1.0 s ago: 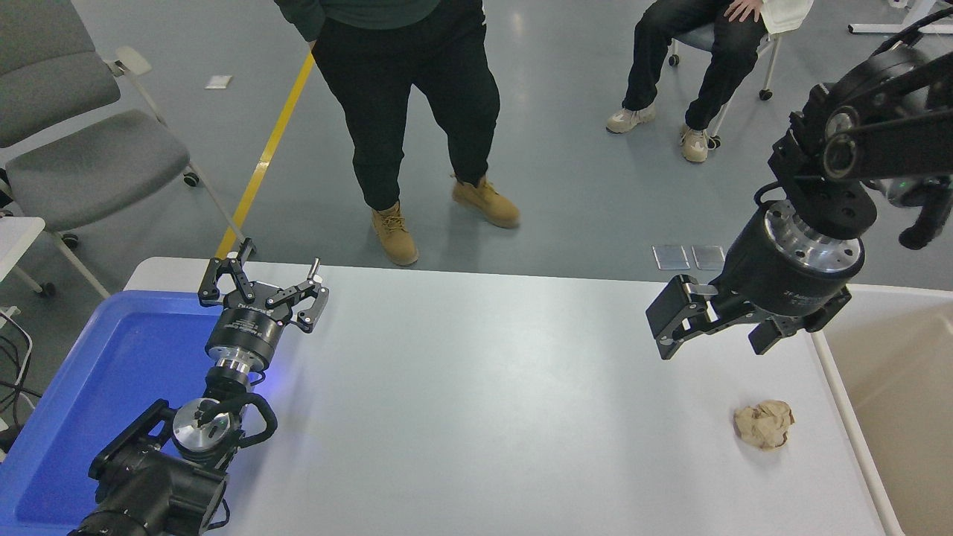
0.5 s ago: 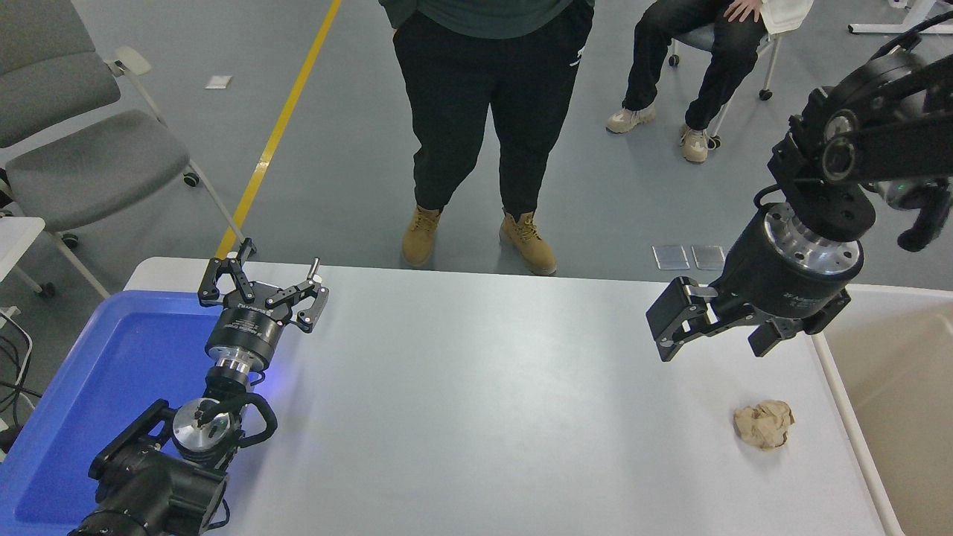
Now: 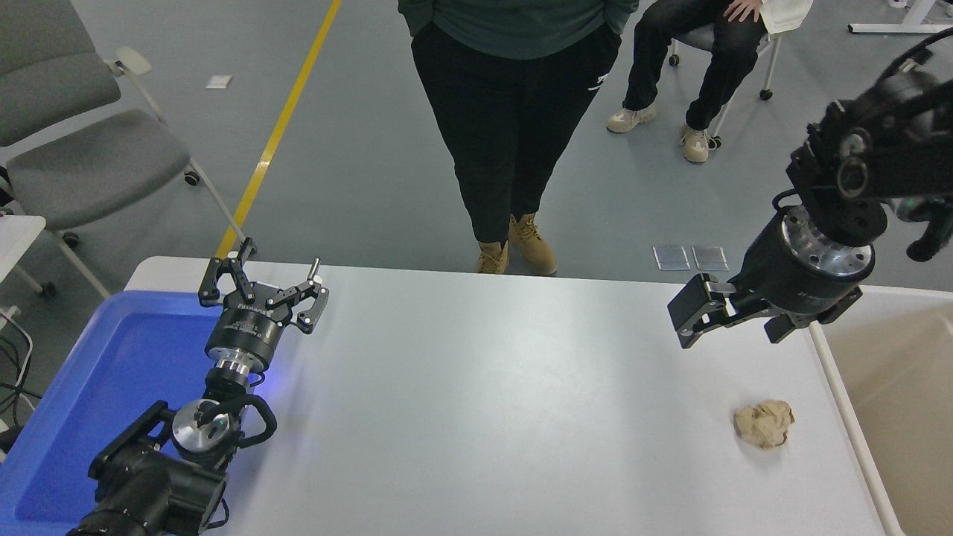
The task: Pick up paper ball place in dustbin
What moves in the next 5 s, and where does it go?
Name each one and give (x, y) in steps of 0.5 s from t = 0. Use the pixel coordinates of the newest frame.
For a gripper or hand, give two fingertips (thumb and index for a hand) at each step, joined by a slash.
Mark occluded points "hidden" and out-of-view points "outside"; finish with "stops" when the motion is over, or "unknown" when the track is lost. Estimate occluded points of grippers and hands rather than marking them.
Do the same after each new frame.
crumpled brown paper ball: (764, 424) (764, 424) (764, 424) (763, 425) (763, 423) (764, 417) (818, 360) (901, 252) hidden hidden (951, 395)
seated person's hand: (725, 13)/(730, 21) (727, 13)/(731, 21) (724, 13)/(728, 21) (725, 13)/(730, 21) (725, 13)/(730, 21) (725, 13)/(730, 21) (725, 13)/(730, 21) (748, 5)/(754, 11) outside outside outside
standing person's hand: outside outside outside outside outside outside outside outside outside (672, 101)/(660, 118) (889, 149)/(878, 164)
robot's right gripper: (687, 339)/(768, 335) (783, 366)/(853, 357) (786, 410)/(852, 408) (759, 412)/(822, 414) (776, 423)/(782, 423) (772, 417)/(772, 417) (836, 352)/(836, 352) (918, 244)/(918, 244) outside outside outside

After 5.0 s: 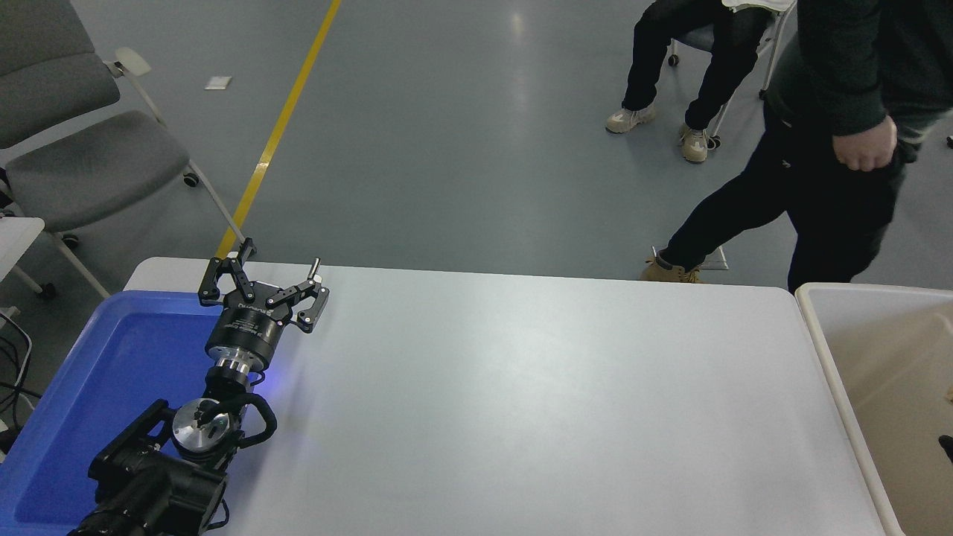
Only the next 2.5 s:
crumpled brown paper ball: (951, 395) (944, 417) hidden hidden hidden hidden
standing person's hand: (893, 150)/(883, 165) outside outside (864, 411)/(847, 405) outside outside
robot's right gripper: outside outside (952, 349)/(952, 409) (887, 182)/(894, 240) (751, 120)/(728, 180) (696, 159)/(656, 208)

